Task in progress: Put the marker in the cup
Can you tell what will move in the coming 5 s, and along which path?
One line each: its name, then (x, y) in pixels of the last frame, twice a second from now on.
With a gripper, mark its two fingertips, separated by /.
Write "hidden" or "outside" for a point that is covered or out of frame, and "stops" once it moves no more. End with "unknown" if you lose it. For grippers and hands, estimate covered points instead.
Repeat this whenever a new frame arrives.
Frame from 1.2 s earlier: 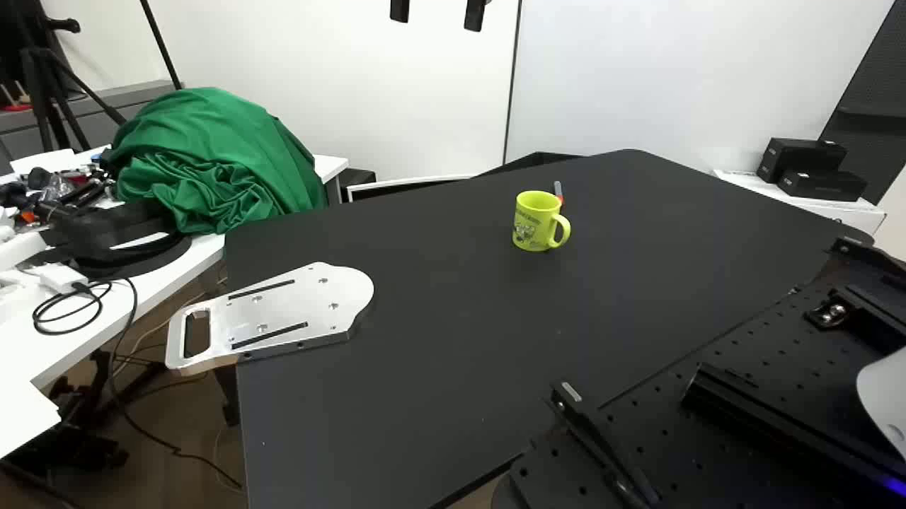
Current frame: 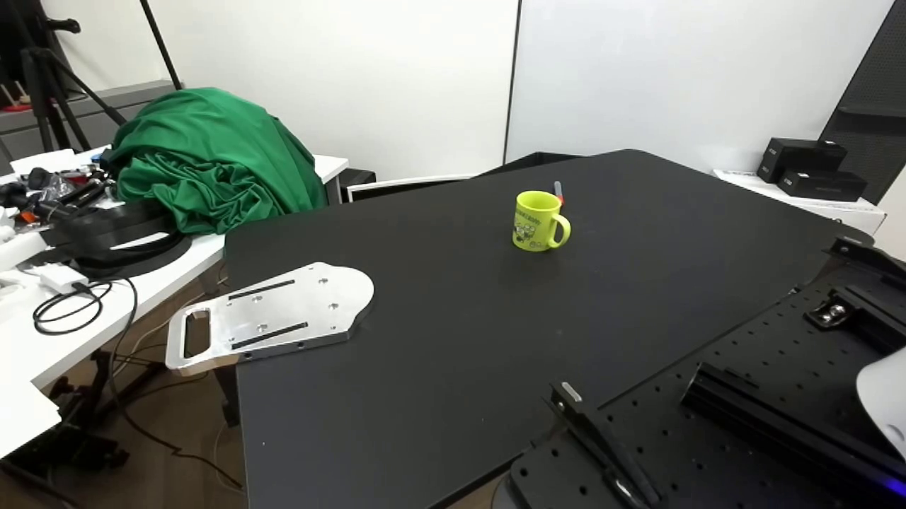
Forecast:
gripper: outside outside outside (597, 43)/(559, 36) (569, 87)/(533, 79) (570, 86)/(534, 78) (581, 143)/(546, 138) (581, 176)/(546, 172) (581, 190)/(547, 186) (577, 202)/(549, 198) (559, 182)/(549, 179)

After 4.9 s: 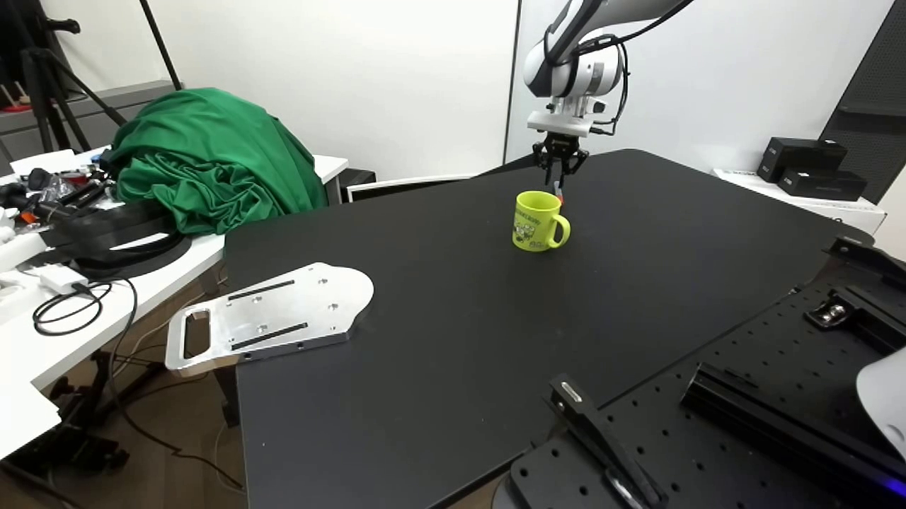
grey marker with red cap: (559, 194) (559, 194) (559, 194) (555, 192) (551, 169) (545, 123) (536, 145) (511, 160) (508, 154) (525, 153) (532, 168)
gripper: (561, 186)/(548, 183) (563, 173)/(549, 171) (575, 197)/(547, 191) (563, 199)/(548, 195) (554, 177)/(547, 175) (547, 123)/(539, 122) (541, 142)/(534, 141) (508, 165)/(500, 164) (506, 150)/(498, 149) (528, 151)/(520, 151) (533, 166)/(525, 166)

